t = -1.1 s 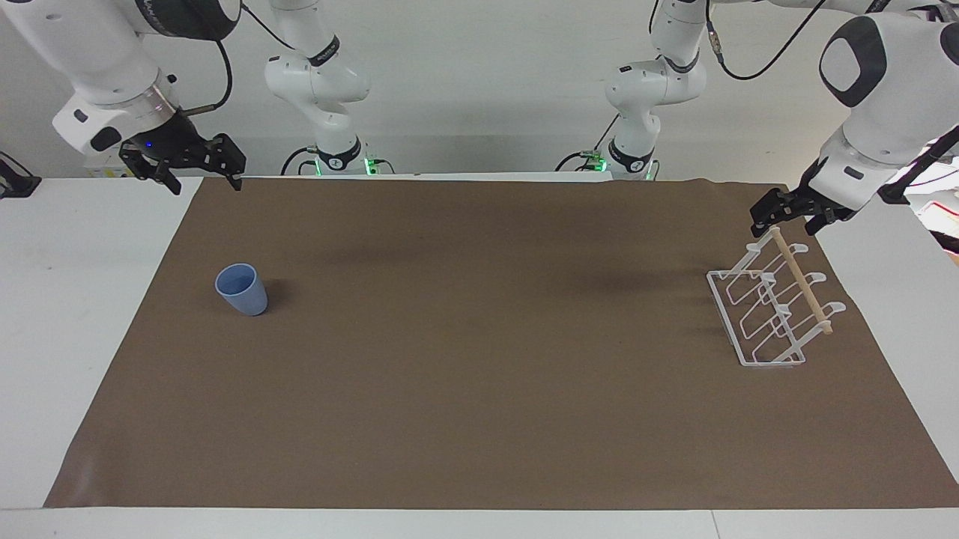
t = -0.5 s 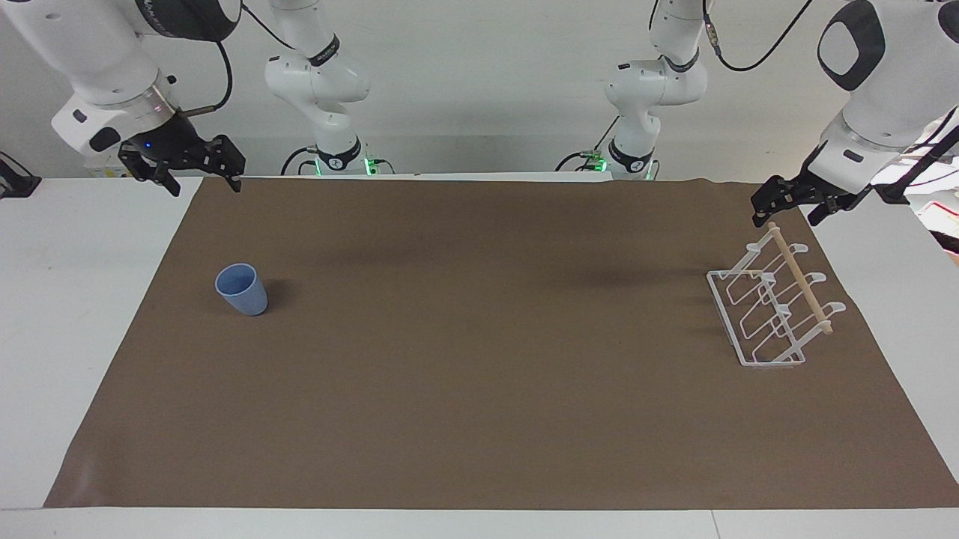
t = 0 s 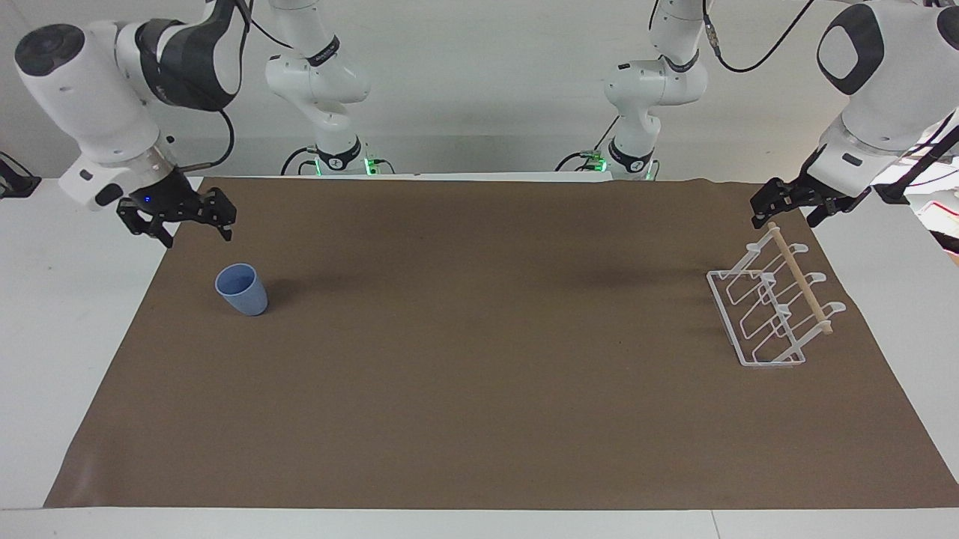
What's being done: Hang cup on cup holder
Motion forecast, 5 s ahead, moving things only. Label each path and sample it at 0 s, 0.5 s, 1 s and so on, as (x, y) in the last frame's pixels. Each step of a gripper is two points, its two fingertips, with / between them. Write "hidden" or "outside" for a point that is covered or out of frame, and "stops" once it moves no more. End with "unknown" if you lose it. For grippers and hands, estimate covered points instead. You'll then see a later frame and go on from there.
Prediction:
blue plastic cup: (241, 289) (241, 289) (241, 289) (243, 289) (291, 274) (377, 248) (520, 225) (565, 208) (566, 206) (595, 217) (696, 248)
robot's left gripper: (760, 223)/(811, 221) (761, 223)/(812, 221) (761, 223)/(812, 221) (761, 223)/(812, 221) (762, 229)/(806, 216) (717, 235)/(728, 204) (640, 230)/(633, 191) (593, 229)/(589, 189) (578, 230)/(578, 200) (603, 240)/(604, 210) (716, 267)/(716, 235)
robot's right gripper: (173, 245)/(227, 239) (185, 283)/(231, 274) (200, 297)/(241, 288) (222, 296)/(237, 292) (233, 284)/(235, 284) (366, 261)/(367, 259) (504, 239)/(505, 238) (549, 220)/(550, 219) (551, 218)/(552, 217) (539, 226)/(547, 217) (362, 261)/(390, 238)

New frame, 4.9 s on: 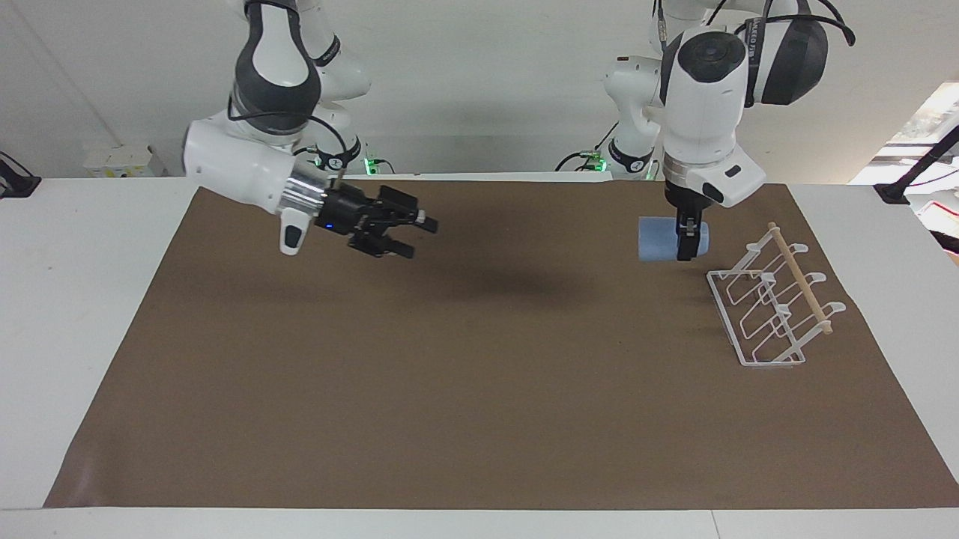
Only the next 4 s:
blue plastic cup: (671, 240) (762, 271) (789, 288) (785, 299) (769, 320) stops
robot's left gripper: (686, 257)/(686, 226) (771, 292)/(770, 254) (803, 308)/(795, 270) (809, 312)/(797, 276) (791, 321)/(773, 278) (782, 312)/(772, 264) (759, 265)/(779, 221) (764, 227)/(809, 207) (758, 199)/(804, 190)
robot's right gripper: (417, 252)/(438, 229) (277, 255)/(322, 241) (174, 193)/(233, 190) (194, 192)/(253, 187) (186, 188)/(244, 184) stops

